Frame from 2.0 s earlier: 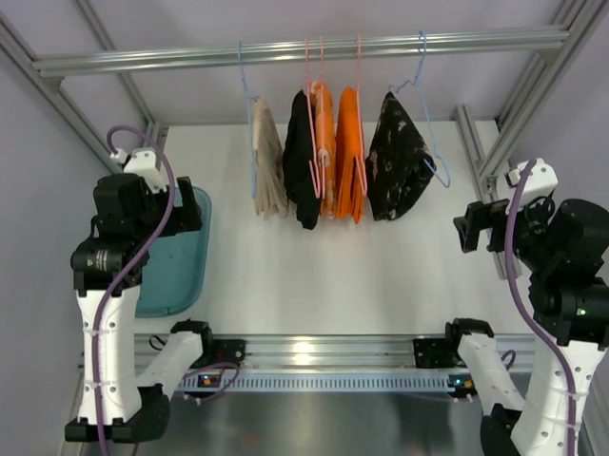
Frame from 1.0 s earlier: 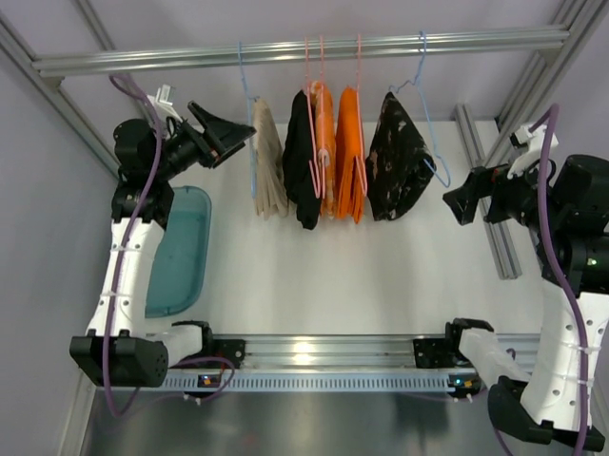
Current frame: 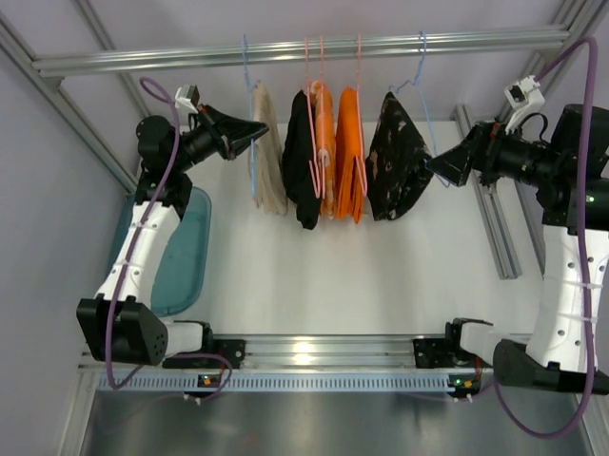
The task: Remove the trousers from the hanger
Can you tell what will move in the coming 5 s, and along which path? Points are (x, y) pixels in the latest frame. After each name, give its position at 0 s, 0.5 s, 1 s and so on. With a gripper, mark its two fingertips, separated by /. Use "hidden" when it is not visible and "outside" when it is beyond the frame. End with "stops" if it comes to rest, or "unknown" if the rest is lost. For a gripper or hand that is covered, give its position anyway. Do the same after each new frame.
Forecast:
beige trousers: (268, 152) (264, 132) (254, 143) (240, 163) (240, 173) (234, 160) (227, 184) (263, 176) (250, 169) (259, 169) (250, 166)
light blue wire hanger: (251, 122) (244, 118) (234, 145) (225, 162) (223, 178) (226, 188) (246, 188) (253, 179) (249, 168) (246, 164) (249, 161)
robot's left gripper: (267, 124)/(267, 124) (262, 112)/(262, 112) (251, 162)/(251, 162) (243, 173)/(243, 173) (241, 186)/(241, 186) (238, 191)/(243, 193) (197, 196)/(227, 211) (213, 217)/(242, 246) (223, 205)/(248, 232) (242, 204)/(264, 232) (250, 208)/(250, 208)
robot's right gripper: (428, 163)/(454, 158) (426, 119)/(445, 113) (356, 102)/(374, 92) (247, 161)/(265, 147) (207, 170)/(223, 161) (209, 175)/(209, 175) (232, 175)/(232, 175) (237, 162)/(237, 162) (234, 147)/(234, 147) (232, 143)/(232, 143) (233, 142)/(233, 142)

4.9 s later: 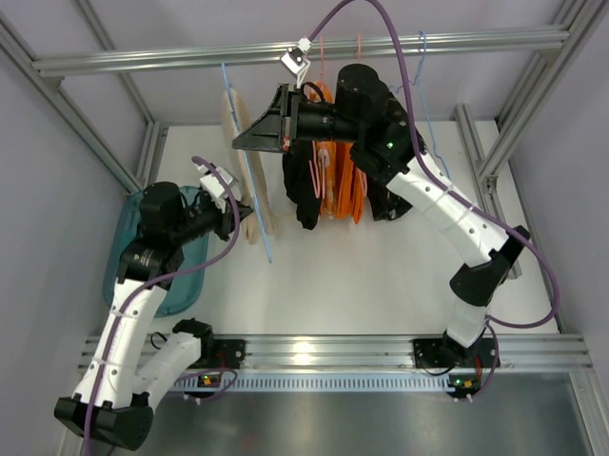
beige trousers: (248, 165) (261, 168) (262, 171) (242, 184) (178, 136) (119, 142) (81, 166) (156, 212) (169, 244) (171, 249) (169, 253)
light blue wire hanger: (246, 163) (261, 150) (264, 155) (266, 165) (267, 172) (261, 180) (256, 223) (259, 209) (284, 181) (371, 160) (455, 182)
robot's left gripper: (251, 207)/(252, 209) (244, 204)/(245, 205) (247, 201)/(247, 201) (207, 137)/(207, 137) (99, 19)/(99, 19) outside outside (74, 134)/(74, 134) (114, 209)/(114, 209) (151, 235)/(187, 239) (157, 196)/(196, 207)
robot's right gripper: (233, 143)/(233, 143) (251, 126)/(251, 126) (251, 137)/(251, 137) (260, 156)/(260, 156) (262, 170)/(262, 170) (260, 174)/(260, 174) (253, 220)/(253, 220) (258, 209)/(258, 209) (291, 199)/(291, 199) (372, 184)/(372, 184) (465, 219)/(465, 219)

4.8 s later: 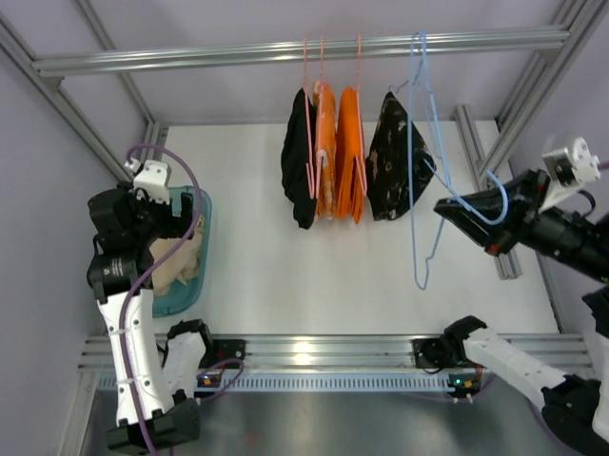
light blue wire hanger: (441, 169) (485, 208) (460, 185) (465, 143) (468, 118) (465, 111) (464, 109) (474, 110) (481, 106) stops
robot's left gripper: (155, 205)/(194, 214) (164, 189)/(202, 203) (183, 160)/(217, 189) (188, 162)/(221, 196) (191, 169)/(223, 203) (193, 175)/(225, 207) (194, 178)/(226, 209) (193, 180)/(226, 210) (193, 184)/(226, 212) stops
robot's right gripper: (435, 201)/(435, 201) (480, 233)/(480, 233) (453, 197)/(453, 197) (472, 127)/(472, 127) (467, 104)/(467, 104) (470, 87)/(470, 87) (474, 81)/(476, 82) (473, 93)/(490, 100) (497, 97)/(508, 100) (483, 76)/(483, 76) (483, 68)/(484, 68)

